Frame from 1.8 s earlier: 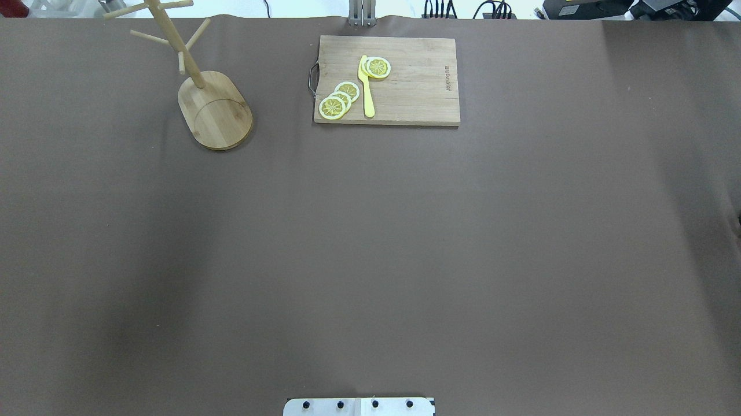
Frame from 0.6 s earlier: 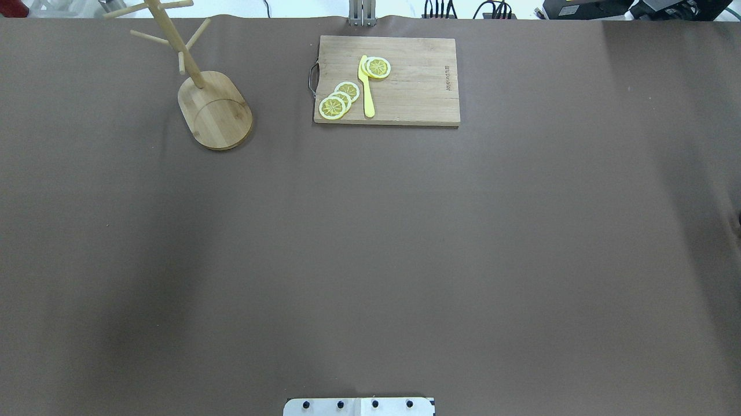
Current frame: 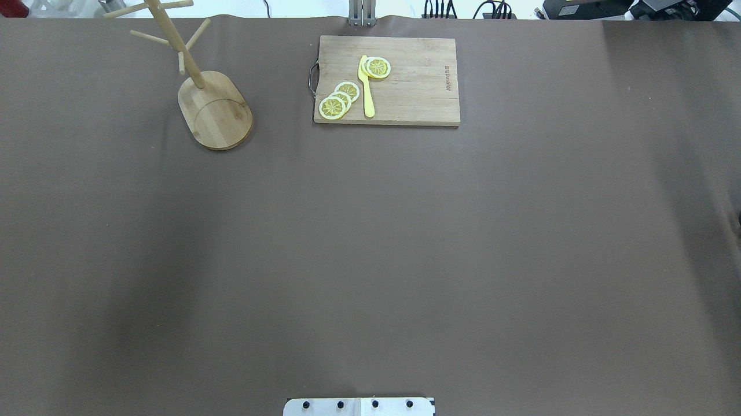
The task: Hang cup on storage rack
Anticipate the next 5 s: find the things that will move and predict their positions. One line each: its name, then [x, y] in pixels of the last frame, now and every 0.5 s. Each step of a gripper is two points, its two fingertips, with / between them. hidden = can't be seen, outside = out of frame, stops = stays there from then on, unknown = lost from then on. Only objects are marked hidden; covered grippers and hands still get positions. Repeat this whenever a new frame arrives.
blue cup with yellow interior: hidden hidden hidden hidden hidden hidden hidden hidden hidden [740, 228] [723, 194]

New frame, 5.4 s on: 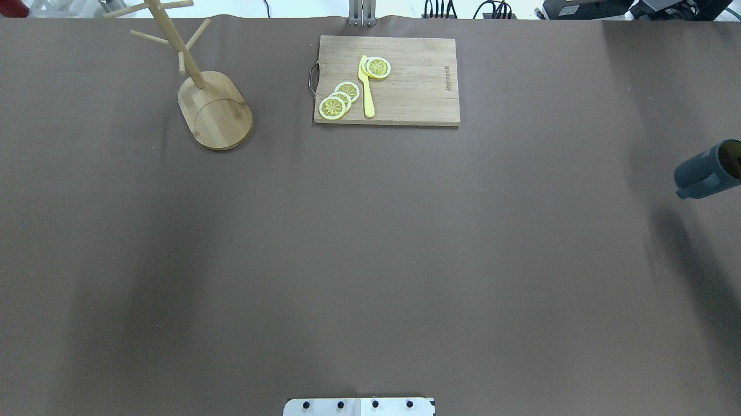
blue cup with yellow interior: [711, 169] [601, 156] [479, 179] [414, 206] [382, 227] [365, 234] [357, 235] stops
robot's left gripper: outside outside outside outside outside outside outside outside outside outside/[24, 112] [80, 101]/[103, 126]
robot's right gripper: [736, 166]/[738, 166] [620, 150]/[621, 150] [490, 173]/[491, 173] [431, 205]/[433, 205] [401, 223]/[402, 223] [380, 230]/[382, 230] [367, 231]/[377, 229] [345, 221]/[385, 215] [404, 182]/[449, 181] [485, 160]/[528, 161] [551, 157]/[595, 155]

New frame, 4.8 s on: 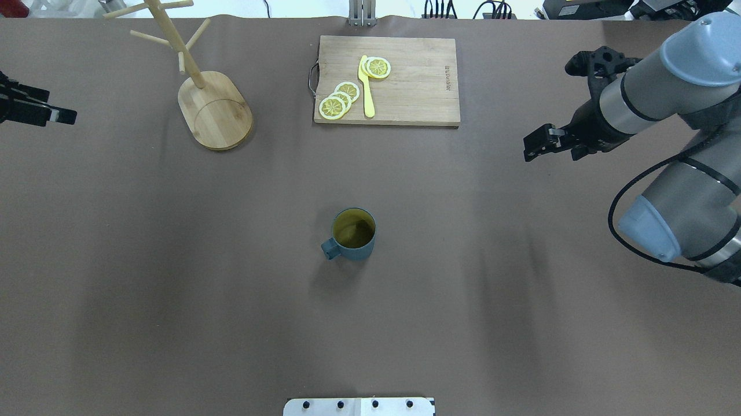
robot's left gripper: [50, 98]/[75, 118] [143, 118]/[162, 148] [210, 152]/[225, 186] [260, 191]/[275, 224] [280, 211]/[297, 245] [297, 242]/[315, 278] [311, 246]/[330, 281] [319, 240]/[339, 275] [318, 241]/[337, 274] [320, 241]/[338, 271] [327, 241]/[344, 269]
robot's right gripper: [526, 158]/[570, 157] [592, 154]/[635, 151] [642, 150]/[685, 147] [653, 148]/[696, 146] [656, 150]/[698, 146] [659, 150]/[701, 146] [701, 142]/outside [708, 142]/outside stops

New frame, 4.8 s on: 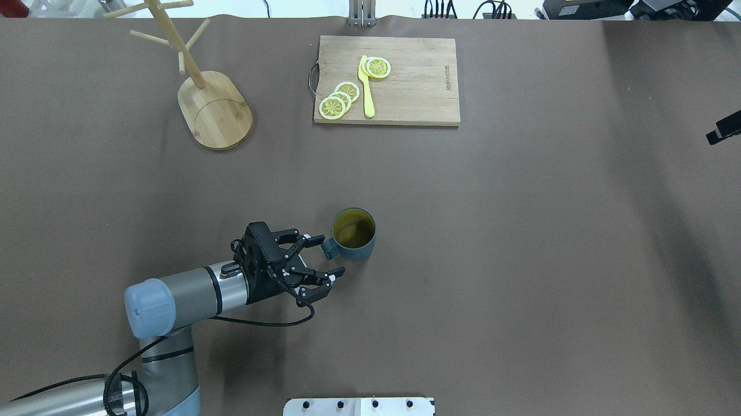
blue cup with yellow interior: [352, 233] [352, 234] [353, 236] [355, 226] [358, 217] [341, 187] [302, 133] [260, 81] [236, 58] [233, 53] [220, 34]
robot's left gripper: [324, 240]/[342, 270] [330, 244]/[343, 266] [338, 253]/[342, 261] [343, 255]/[348, 263] [348, 247]/[353, 253] [329, 202]/[334, 206] [292, 141]/[297, 141] [239, 89]/[242, 83] [211, 61]/[212, 51] [210, 53]/[209, 42] [195, 36]/[191, 23]
robot's right gripper: [709, 143]/outside [710, 143]/outside [710, 143]/outside [711, 142]/outside [715, 139]/outside [719, 136]/outside [724, 137]/outside [730, 135]/outside [733, 131]/outside stops

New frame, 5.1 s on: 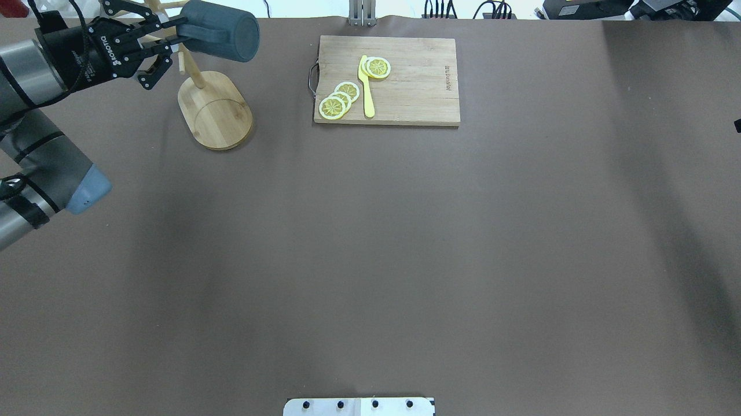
blue cup with yellow interior: [218, 30] [210, 9] [213, 2] [207, 2] [200, 5] [193, 9] [191, 11] stops
robot's left gripper: [192, 32]/[187, 19] [183, 6]/outside [194, 0]/outside [182, 1]/outside [175, 5]/outside [168, 10]/outside [164, 14]/[156, 2] [163, 16]/[155, 5] [163, 17]/[155, 6] [164, 18]/[155, 6] [168, 28]/outside

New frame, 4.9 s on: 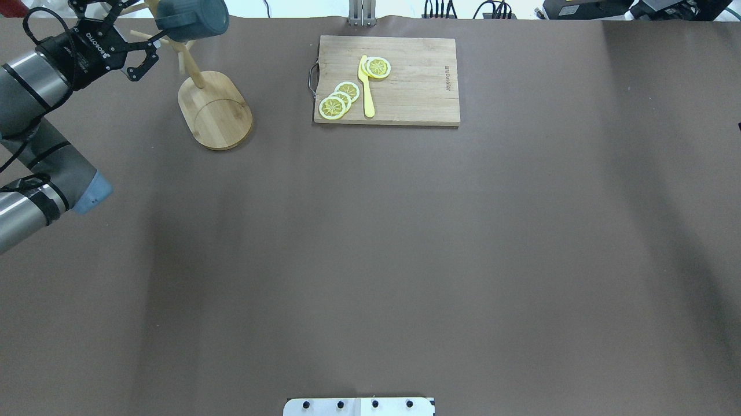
robot's left gripper: [167, 27]/outside [155, 44]/outside [144, 48]/outside [123, 56]/[99, 17] [97, 61]/[94, 45] [51, 52]/[67, 49] outside/[8, 23] outside outside outside outside

